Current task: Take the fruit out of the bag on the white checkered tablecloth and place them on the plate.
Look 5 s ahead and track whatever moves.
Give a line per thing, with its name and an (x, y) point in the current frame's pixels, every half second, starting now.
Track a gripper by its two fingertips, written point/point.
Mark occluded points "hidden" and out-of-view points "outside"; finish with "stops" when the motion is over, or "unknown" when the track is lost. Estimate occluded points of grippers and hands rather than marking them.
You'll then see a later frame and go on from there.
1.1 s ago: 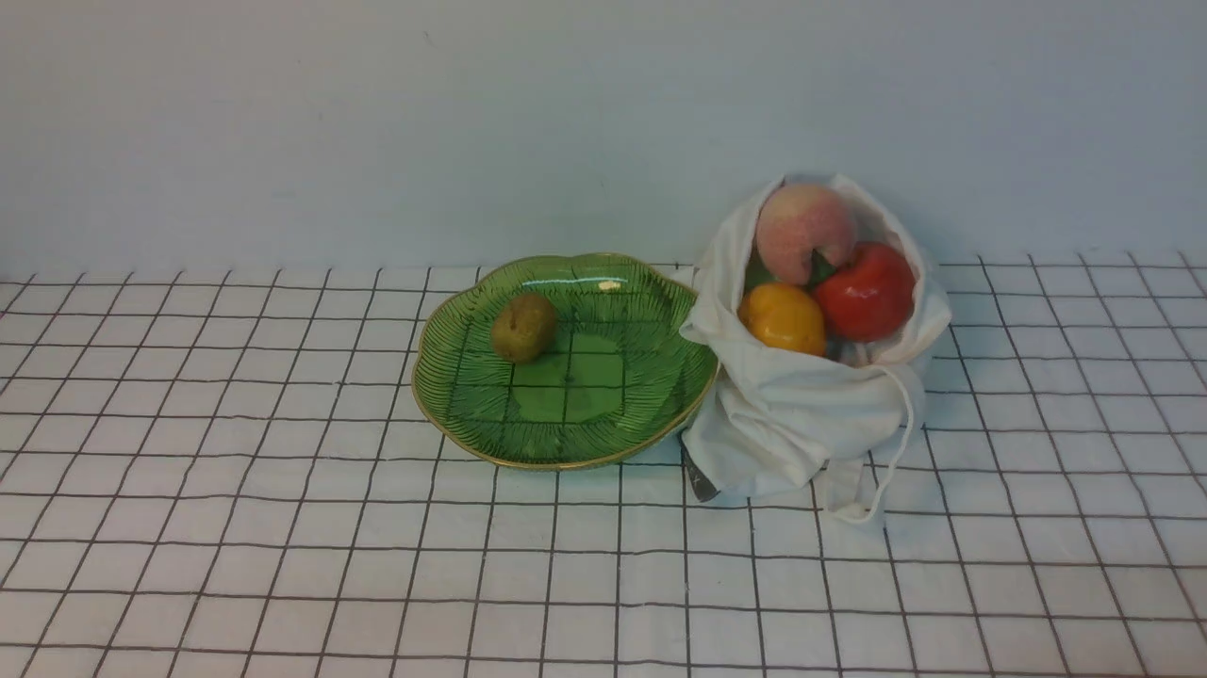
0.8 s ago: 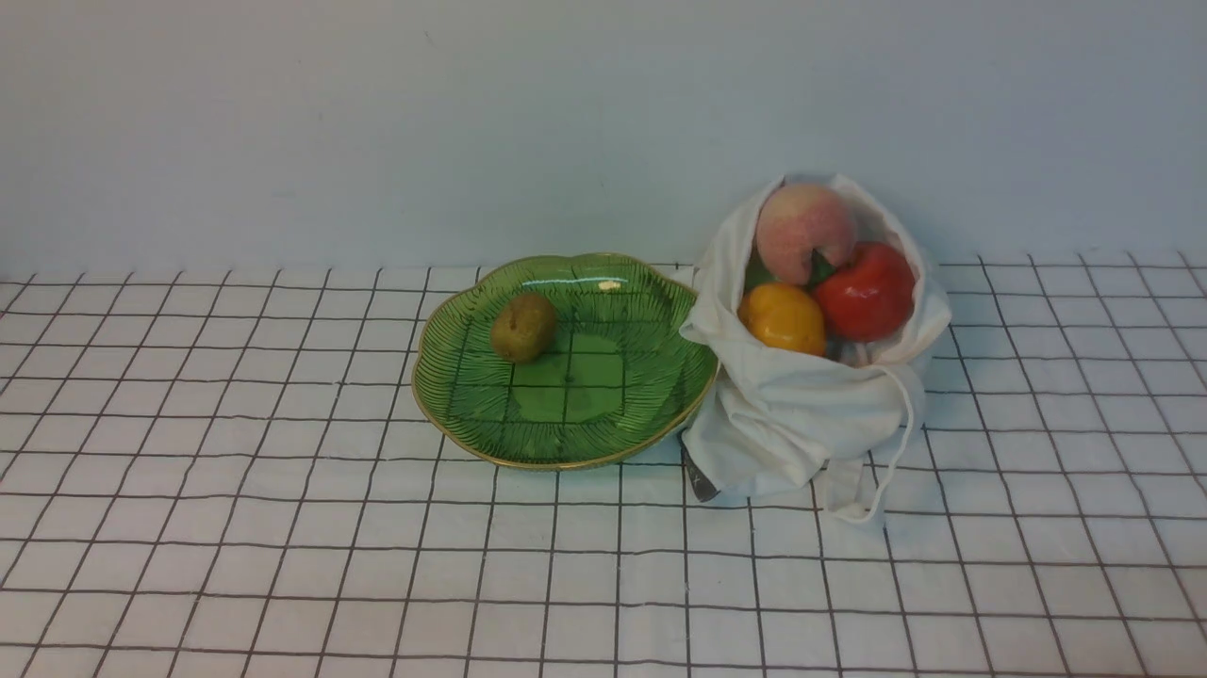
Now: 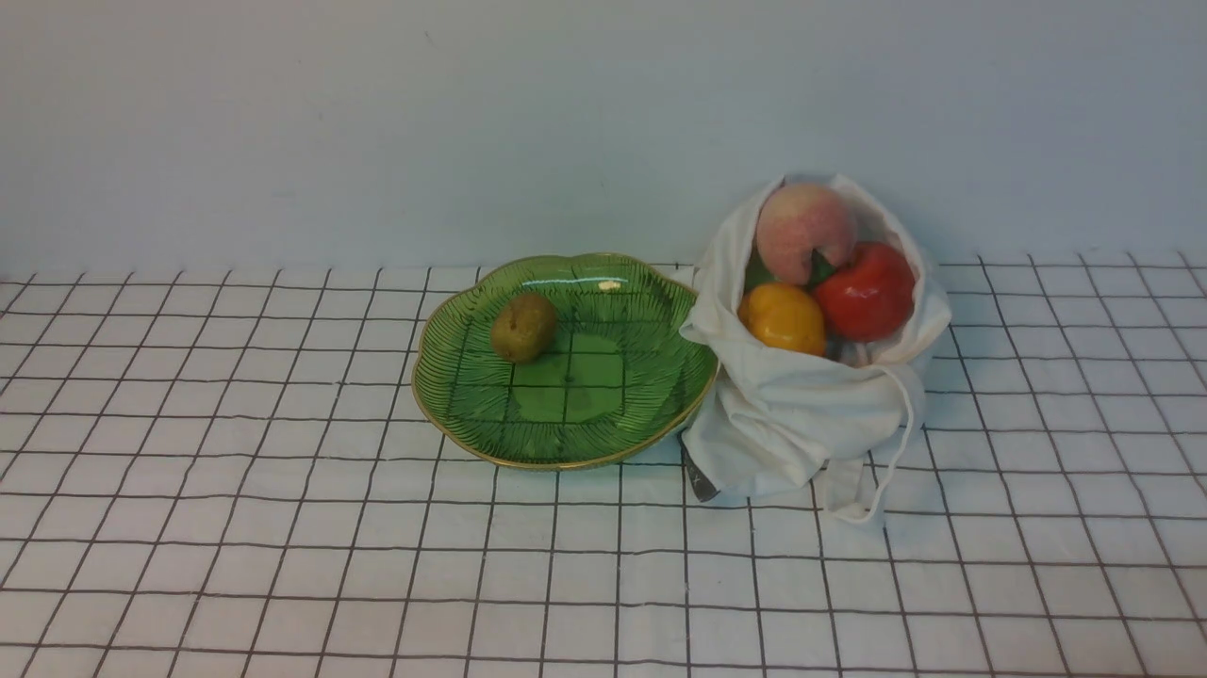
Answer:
pink peach: (805, 234) (805, 234) (805, 234) (805, 234) (805, 234) (805, 234) (805, 234) (802, 232) (862, 196) (799, 228) (690, 284)
robot's right gripper: outside outside outside outside outside (1053, 396)/(1070, 397) (825, 214)/(899, 206) (777, 218)/(845, 219) (800, 207)/(859, 207) (690, 165)/(738, 169) (557, 275)/(622, 252)

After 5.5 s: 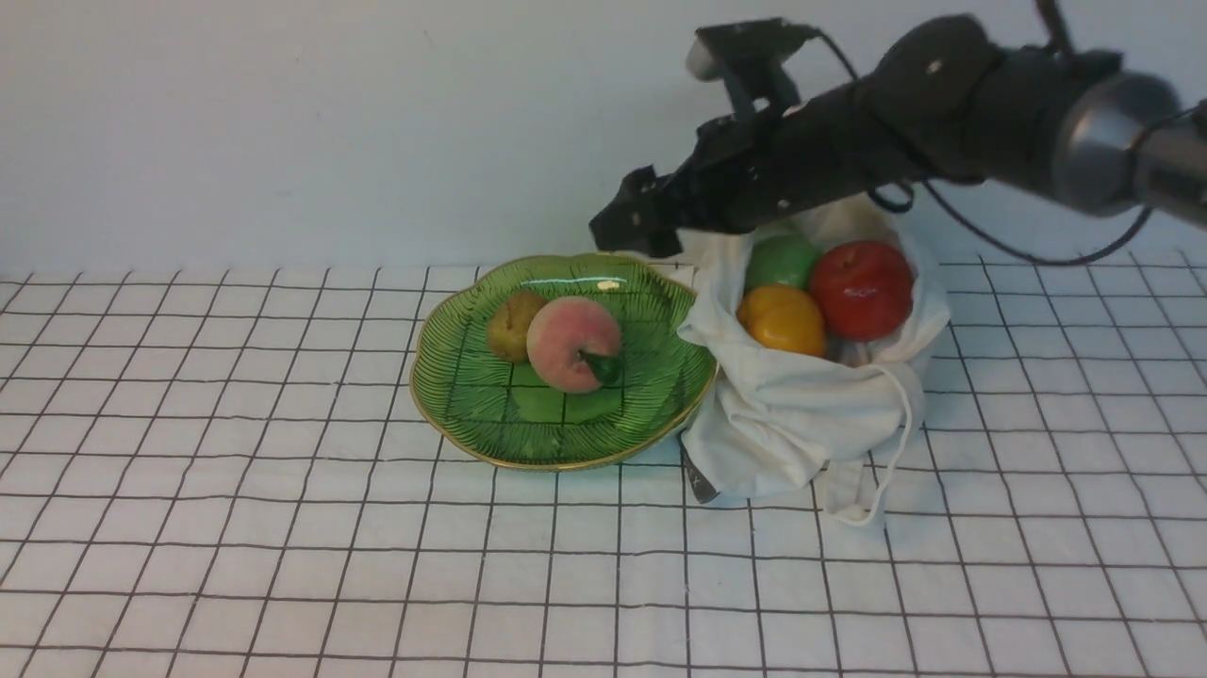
pink peach: (573, 345) (558, 352) (543, 360) stops
robot's right gripper: (601, 234)/(670, 208) (1029, 19)/(1046, 13) outside outside outside outside outside outside stops

